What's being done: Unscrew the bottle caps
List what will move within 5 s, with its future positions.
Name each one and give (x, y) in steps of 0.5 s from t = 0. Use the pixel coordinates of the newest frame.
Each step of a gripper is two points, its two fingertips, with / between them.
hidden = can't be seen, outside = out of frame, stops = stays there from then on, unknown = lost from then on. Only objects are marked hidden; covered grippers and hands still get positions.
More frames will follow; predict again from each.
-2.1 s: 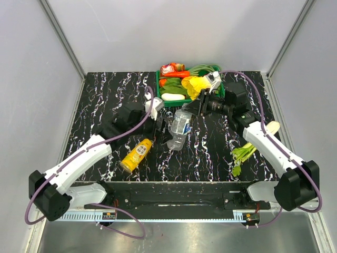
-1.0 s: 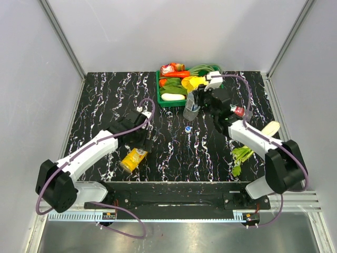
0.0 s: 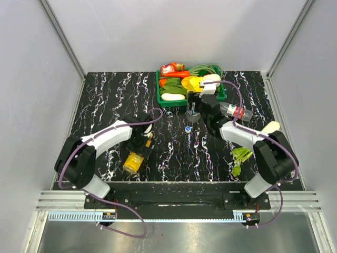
orange juice bottle: (139, 154) (139, 153) (142, 139) (150, 137) (160, 136) (162, 137) (166, 134) (166, 132) (165, 132) (162, 133) (160, 133)
yellow bottle cap: (151, 135) hidden (152, 112) (160, 111) (170, 110) (172, 110) (180, 110) (181, 107) (180, 110) (177, 111) (175, 112)
robot's left gripper: (129, 154)/(145, 161) (130, 158)/(142, 163) (137, 143)/(148, 148) (150, 146)/(158, 152) (161, 140)/(167, 147) (162, 143)/(168, 149) (161, 141)/(169, 152) (163, 143)/(169, 151) (156, 140)/(164, 149) (148, 138)/(158, 147) (147, 139)/(158, 148)
robot's right gripper: (189, 98)/(206, 97) (192, 87)/(210, 88) (188, 94)/(205, 95) (182, 117)/(194, 119) (174, 117)/(183, 119) (168, 114)/(170, 114) (176, 113)/(177, 114) (179, 111)/(181, 112) (178, 103)/(185, 106) (173, 105)/(179, 110) (172, 107)/(176, 110)

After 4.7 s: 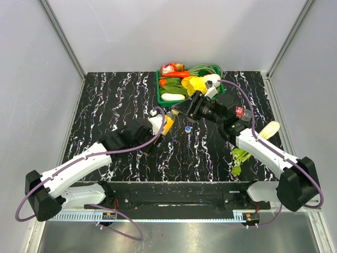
orange juice bottle: (161, 133) (160, 133) (161, 134) (165, 142) (170, 152) (171, 151) (168, 140) (169, 138) (170, 139) (173, 140) (178, 148)
yellow bottle cap: (175, 111) (175, 112) (175, 113) (179, 118) (182, 127) (182, 126) (179, 118) (183, 118) (185, 118) (186, 118) (188, 124)
robot's left gripper: (148, 139)/(158, 148) (147, 140)/(157, 149) (148, 141)/(158, 150) (158, 150)/(167, 159) (171, 162)/(173, 173) (170, 160)/(173, 171) (161, 149)/(169, 158) (158, 139)/(169, 149) (157, 140)/(168, 149) (162, 142)/(172, 152) (175, 155)/(181, 167)
robot's right gripper: (173, 106)/(178, 110) (172, 109)/(175, 111) (173, 110)/(175, 111) (175, 116)/(177, 115) (181, 128)/(181, 124) (184, 131)/(186, 117) (186, 113)/(195, 108) (180, 114)/(188, 113) (181, 113)/(184, 113) (183, 114)/(186, 114) (184, 121)/(186, 119)

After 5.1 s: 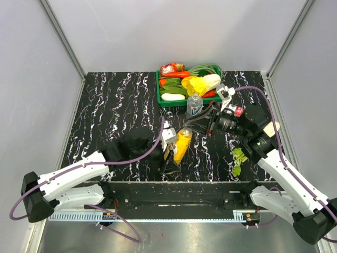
orange juice bottle: (179, 150) (178, 149) (177, 147) (173, 143) (170, 138) (173, 141) (181, 155) (183, 161) (182, 160) (181, 149) (175, 137)
yellow bottle cap: (188, 125) (188, 126) (189, 124) (187, 121) (185, 118) (187, 118) (194, 130) (195, 138) (195, 138) (192, 124) (185, 115)
robot's left gripper: (177, 158)/(181, 169) (180, 162)/(181, 174) (171, 156)/(176, 166) (160, 144)/(170, 154) (159, 142)/(169, 151) (164, 146)/(174, 156) (179, 162)/(182, 174) (182, 168)/(183, 181) (180, 167)/(181, 180) (178, 158)/(183, 169) (166, 145)/(176, 154)
robot's right gripper: (184, 124)/(185, 121) (187, 131)/(187, 124) (190, 116)/(200, 105) (180, 114)/(191, 111) (180, 112)/(183, 112) (183, 115)/(186, 114) (189, 131)/(190, 126) (191, 140)/(191, 134) (191, 138)/(191, 132) (185, 126)/(193, 113) (185, 112)/(196, 107)

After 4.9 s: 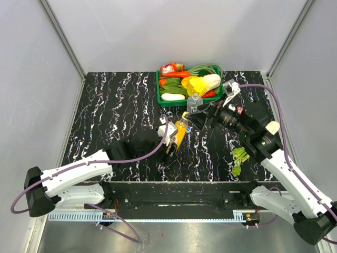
orange juice bottle: (176, 137) (173, 134) (174, 135) (180, 140) (184, 151) (184, 160) (183, 161) (182, 157) (178, 148) (173, 137) (173, 136)
yellow bottle cap: (186, 115) (183, 113) (185, 113) (190, 117) (194, 127) (196, 138) (196, 139) (195, 136) (189, 125) (182, 115) (184, 115)
robot's left gripper: (168, 147)/(177, 157) (164, 141)/(174, 150) (164, 141)/(174, 149) (173, 146)/(182, 156) (184, 158)/(187, 170) (187, 171)/(184, 184) (187, 172)/(183, 184) (184, 167)/(181, 179) (175, 158)/(179, 168) (165, 145)/(174, 154) (163, 145)/(173, 154)
robot's right gripper: (186, 114)/(198, 107) (178, 110)/(187, 110) (181, 110)/(184, 110) (186, 114)/(189, 113) (189, 126)/(191, 122) (192, 144)/(190, 137) (191, 147)/(189, 140) (188, 145)/(183, 134) (184, 122)/(189, 106) (178, 112)/(190, 109) (179, 112)/(184, 111)

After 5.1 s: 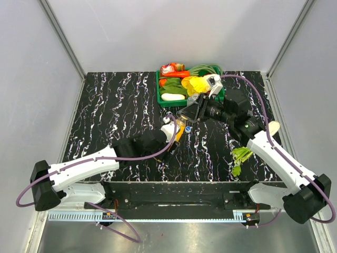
orange juice bottle: (173, 137) (175, 139) (179, 147) (175, 146) (160, 130) (140, 121) (139, 124) (140, 125) (145, 130) (153, 138) (155, 140)
yellow bottle cap: (184, 115) (186, 118) (190, 122) (194, 120) hidden hidden hidden (157, 144) (157, 144) hidden hidden
robot's left gripper: (162, 144)/(173, 153) (167, 147)/(176, 156) (176, 160)/(180, 171) (174, 157)/(179, 167) (161, 142)/(169, 147) (147, 135)/(153, 136) (145, 138)/(152, 140) (146, 139)/(153, 142) (150, 145)/(156, 148) (157, 153)/(162, 158) (158, 153)/(163, 159)
robot's right gripper: (179, 112)/(183, 111) (181, 114)/(185, 113) (184, 124)/(185, 119) (189, 119)/(191, 114) (183, 122)/(186, 119) (173, 132)/(176, 131) (166, 134)/(173, 133) (163, 128)/(178, 126) (161, 122)/(174, 119) (157, 113)/(166, 112) (158, 114)/(159, 114)

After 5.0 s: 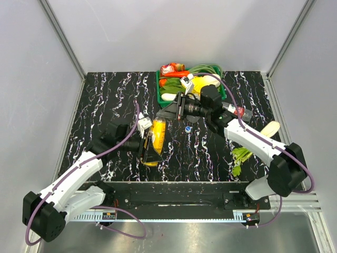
orange juice bottle: (155, 140) (161, 137) (167, 131) (167, 117) stops
clear bottle with red label and cap: (232, 111) (232, 111) (232, 111) (232, 111) (232, 111) (232, 111) (232, 111) (232, 111) (232, 111) (232, 111) (223, 122)
robot's left gripper: (158, 153)/(163, 159) (153, 148)/(162, 157) (139, 139)/(153, 147) (138, 138)/(152, 146) (137, 139)/(152, 146) (138, 139)/(152, 146) (139, 139)/(152, 147) (139, 140)/(153, 147) (140, 140)/(153, 148) (141, 141)/(154, 149) (142, 142)/(155, 149)
robot's right gripper: (158, 114)/(159, 114) (160, 116)/(162, 116) (169, 111)/(173, 109) (163, 103)/(167, 100) (158, 109)/(162, 106) (157, 110)/(169, 103) (155, 103)/(173, 94) (183, 87)/(202, 83) (223, 85)/(239, 91) (225, 96)/(239, 103) (222, 109)/(235, 117)

